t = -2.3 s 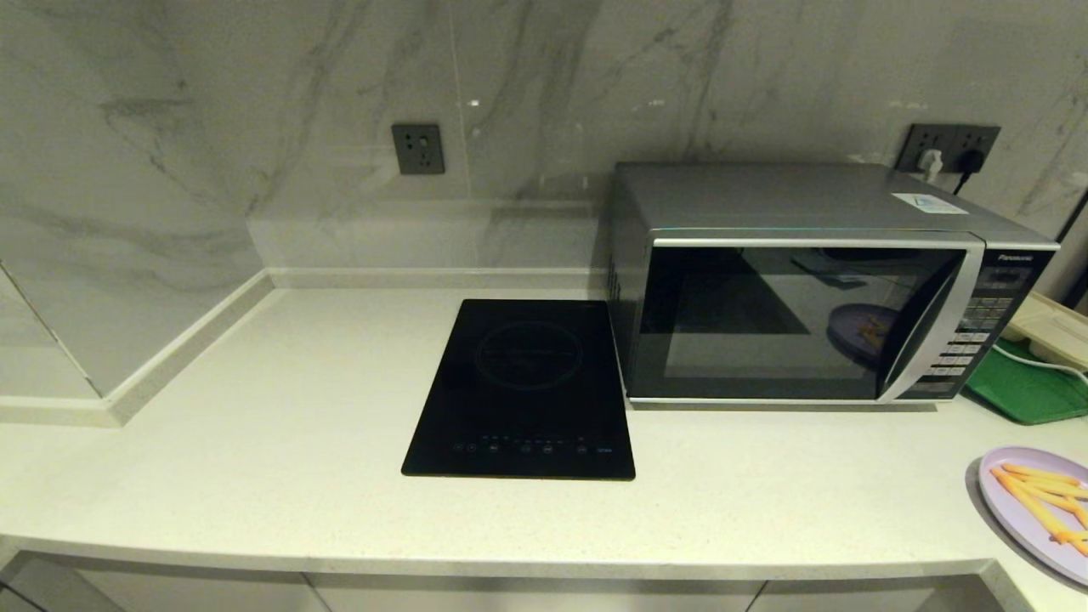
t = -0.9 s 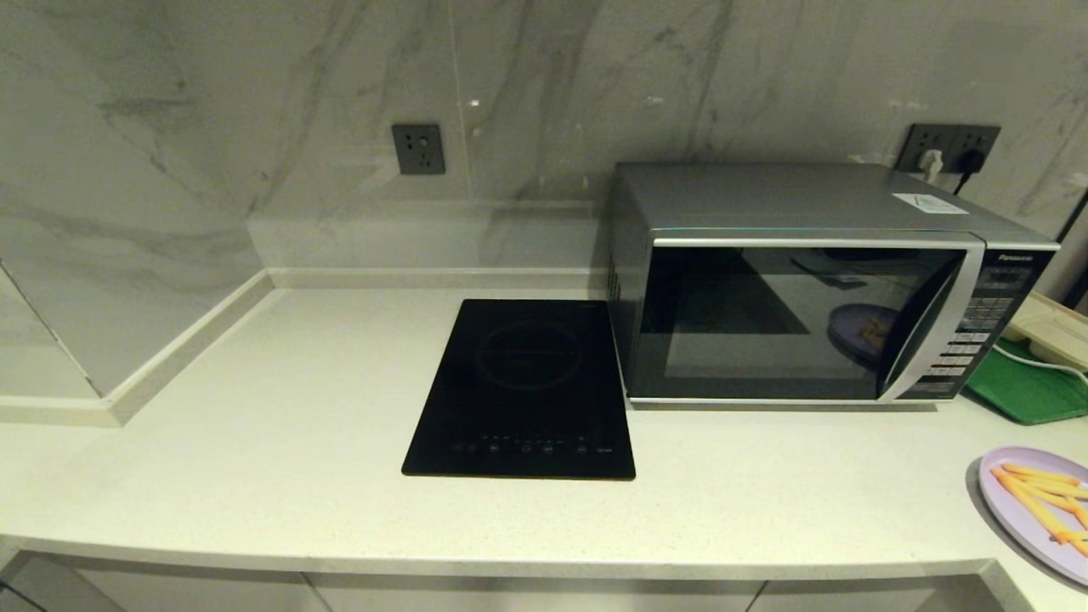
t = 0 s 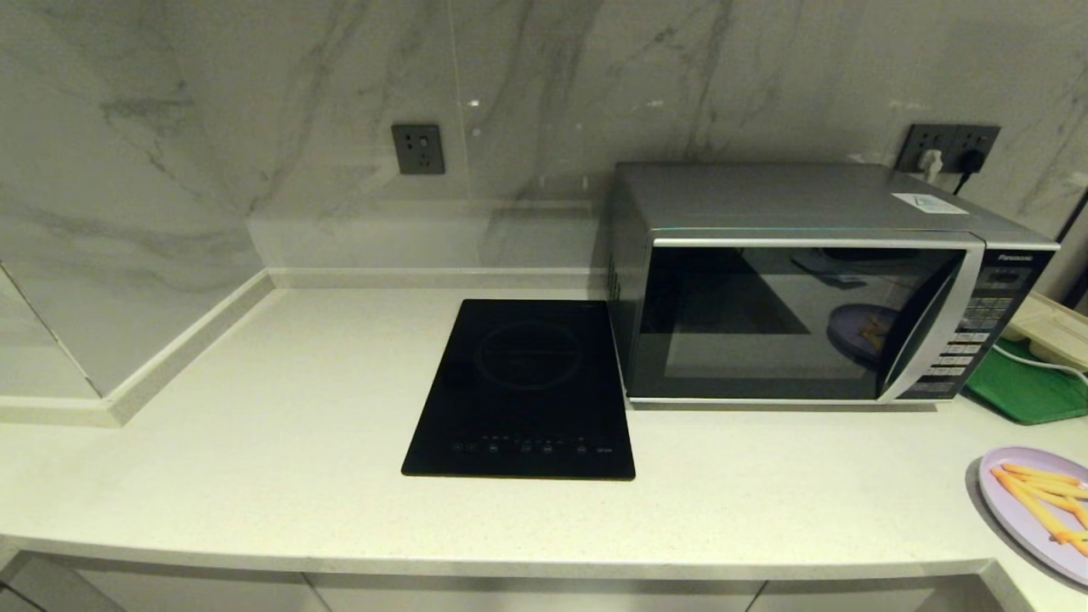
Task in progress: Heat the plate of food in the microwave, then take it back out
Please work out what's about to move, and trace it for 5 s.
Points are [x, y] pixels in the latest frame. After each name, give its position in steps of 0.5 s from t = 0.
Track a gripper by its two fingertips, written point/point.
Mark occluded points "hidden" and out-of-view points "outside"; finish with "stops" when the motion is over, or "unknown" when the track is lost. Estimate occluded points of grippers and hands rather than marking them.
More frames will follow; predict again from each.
robot's right gripper: outside outside outside outside [924, 372]/[1026, 378] [873, 354]/[962, 369] [907, 348]/[999, 367] [925, 341]/[1017, 364] [926, 344]/[1017, 372] [931, 346]/[1022, 377] [948, 353]/[1045, 388]

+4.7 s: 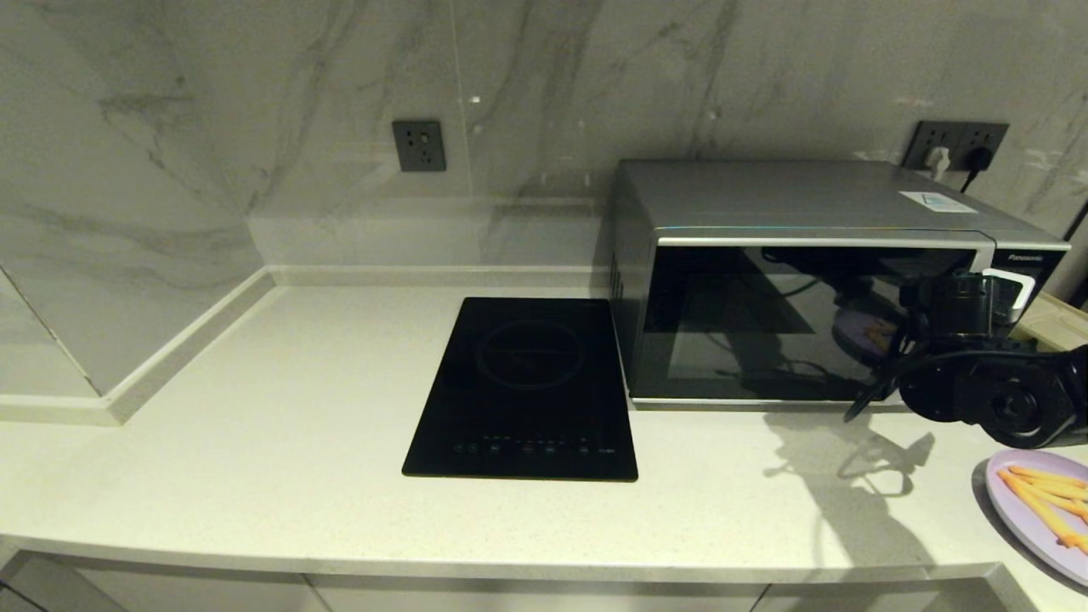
microwave door: [794, 321] [819, 337] [824, 342] [824, 343] [824, 343] [824, 343] [824, 343] [830, 347] [836, 352] [831, 390] [826, 428]
robot's right gripper: [934, 348]/[1025, 381] [967, 357]/[1072, 395] [902, 374]/[1003, 401] [964, 356]/[1006, 365] [991, 274]/[993, 275] [942, 232]/[944, 233] [929, 239]/[931, 240] [921, 252]/[922, 253] [917, 262]/[918, 264] [923, 293]/[925, 294] [920, 325]/[922, 326]

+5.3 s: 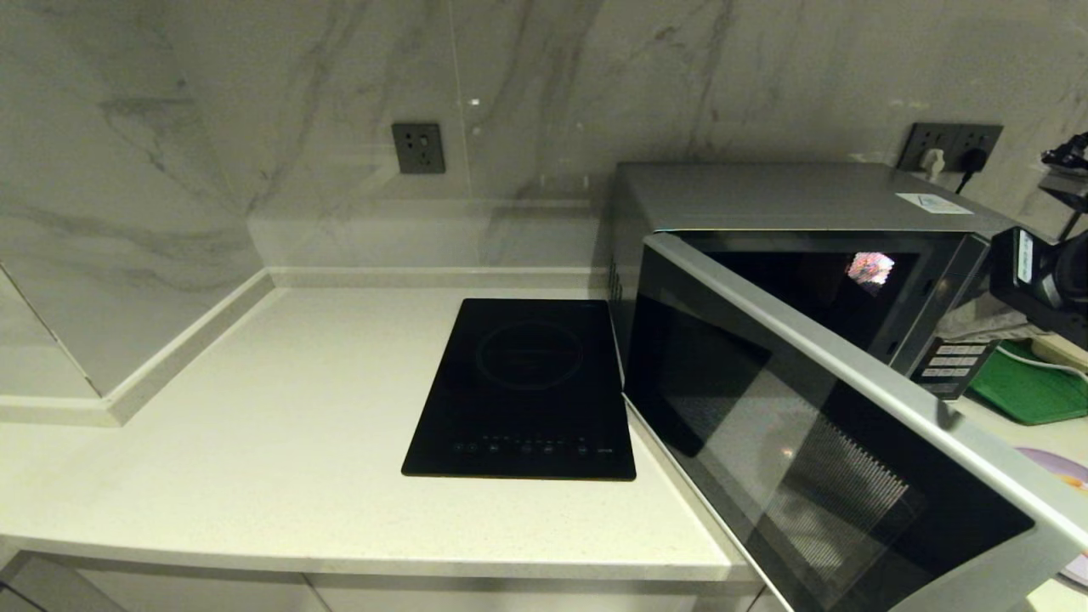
microwave door: [823, 454] [764, 471] [701, 481] [708, 480] [723, 479] stops
robot's right gripper: [930, 330]/[932, 332] [917, 379]/[919, 379] [940, 397]/[942, 398] [940, 411]/[942, 412] [941, 419]/[944, 420] [1035, 431]/[1074, 451] outside outside outside outside outside

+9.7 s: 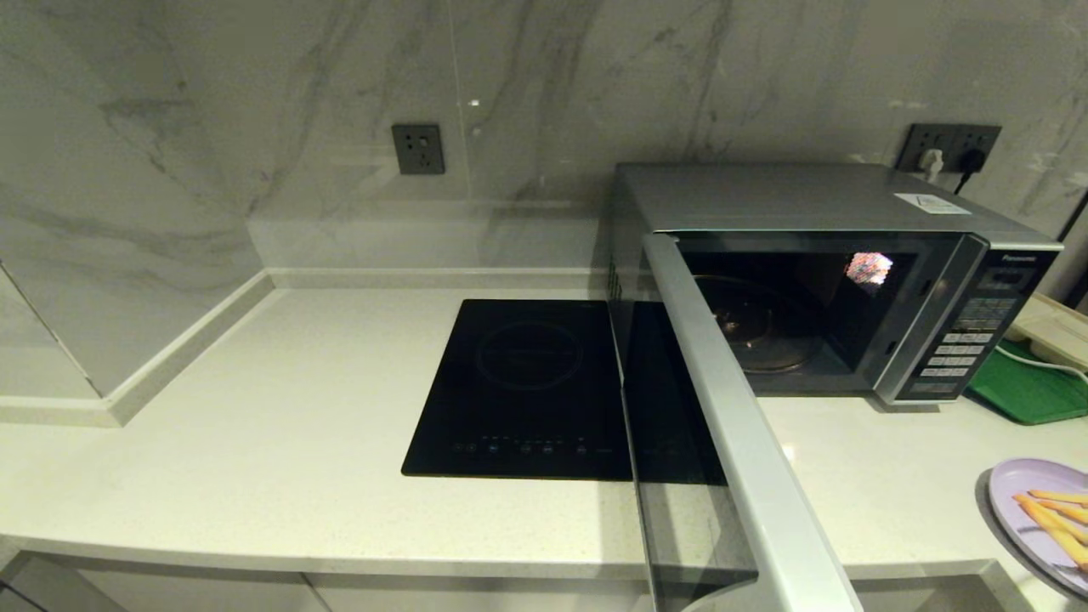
purple plate of fries: [1081, 529] [1047, 522] [995, 505] [916, 457] [837, 410] [790, 380] [765, 362] [750, 341] [744, 326] stops
robot's right gripper: outside outside [1086, 562]/outside [1004, 521]/[1006, 524] [901, 452]/[902, 454] [839, 416]/[840, 418] [807, 401]/[808, 403] [793, 378]/[794, 380] [791, 365]/[792, 367] stops

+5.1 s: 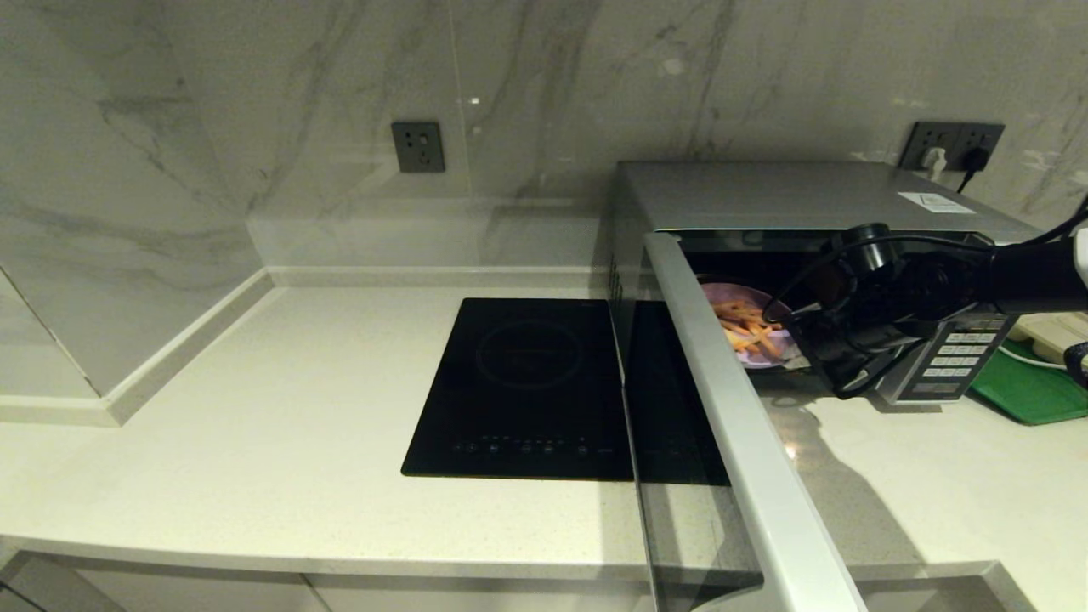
robot's right gripper: [785, 362]/[786, 364] [785, 360]/[786, 361] [786, 361]/[787, 363] [782, 340]/[801, 370] [790, 333]/[822, 382] [837, 374]/[862, 406] [899, 342]/[901, 344] [821, 330]/[823, 332] [713, 322]/[716, 324] [694, 331]/[697, 332] [668, 360]/[671, 360]

